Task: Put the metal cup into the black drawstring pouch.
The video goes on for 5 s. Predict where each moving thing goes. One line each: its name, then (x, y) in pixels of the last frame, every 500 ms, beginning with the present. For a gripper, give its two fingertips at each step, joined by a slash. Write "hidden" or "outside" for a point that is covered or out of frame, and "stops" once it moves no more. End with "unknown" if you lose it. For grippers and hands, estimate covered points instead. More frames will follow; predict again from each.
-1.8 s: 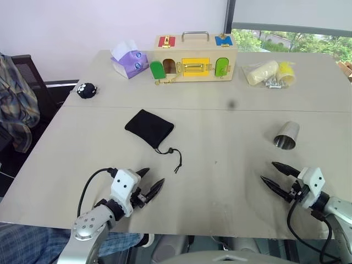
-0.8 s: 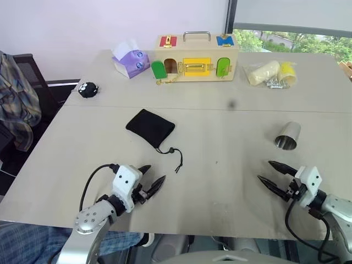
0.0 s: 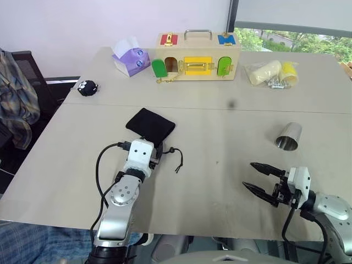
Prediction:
black drawstring pouch: (150, 128) (150, 126) (149, 125) (150, 123) (153, 121) (162, 117) (180, 113) (184, 115) (188, 118) stops
metal cup: (288, 136) (288, 136) (288, 136) (294, 137) (300, 137) (292, 132) (246, 126) (229, 132) (212, 139) (203, 146) (204, 141)
left gripper: (145, 136)/(162, 141) (147, 138)/(158, 141) (150, 141)/(153, 142) (151, 136)/(155, 138) (154, 132)/(158, 133) (159, 126)/(163, 127) (168, 113)/(171, 115) (171, 115)/(174, 117) (174, 117)/(176, 119) stops
right gripper: (242, 182)/(250, 163) (242, 180)/(251, 161) (243, 177)/(251, 159) (266, 157)/(279, 148) (285, 144)/(297, 142) (284, 138)/(290, 137) (248, 130)/(252, 127) (234, 135)/(238, 128) (219, 140)/(224, 130) (210, 150)/(215, 141) (210, 151)/(213, 148)

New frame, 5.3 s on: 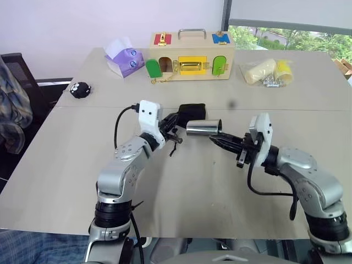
black drawstring pouch: (191, 116) (194, 114) (191, 112) (189, 110) (185, 113) (185, 115) (186, 114) (182, 110) (188, 108) (184, 107) (185, 105)
metal cup: (204, 128) (206, 124) (206, 119) (204, 113) (199, 114) hidden hidden hidden hidden hidden hidden
left gripper: (177, 113)/(179, 115) (181, 113)/(184, 115) (183, 111)/(185, 113) (183, 107)/(186, 110) (187, 107)/(189, 109) (190, 107)/(192, 110) (186, 105)/(189, 107) (176, 97)/(179, 100) (181, 91)/(184, 93) stops
right gripper: (209, 137)/(213, 133) (208, 131)/(213, 128) (207, 124)/(211, 122) (203, 118)/(208, 116) (193, 118)/(198, 116) (193, 119)/(196, 116) (197, 118)/(202, 109) (198, 133)/(210, 116) (177, 140)/(187, 128) (187, 133)/(195, 126) (191, 136)/(201, 127)

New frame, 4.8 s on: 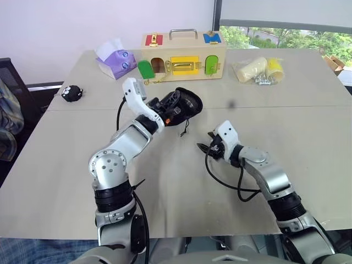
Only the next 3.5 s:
black drawstring pouch: (183, 106) (189, 104) (194, 107) (201, 108) (198, 108) (200, 109) (207, 111) (213, 113)
left gripper: (177, 90)/(179, 92) (183, 89)/(185, 91) (188, 92)/(190, 94) (191, 95)/(203, 97) (194, 79)/(209, 89) (196, 71)/(213, 85) (193, 81)/(211, 94) (189, 90)/(208, 104)
right gripper: (197, 144)/(208, 133) (181, 125)/(191, 118) (210, 82)/(216, 78) (221, 50)/(224, 47) (204, 54)/(207, 50) (200, 50)/(203, 45) (212, 32)/(216, 27) (224, 14)/(229, 10)

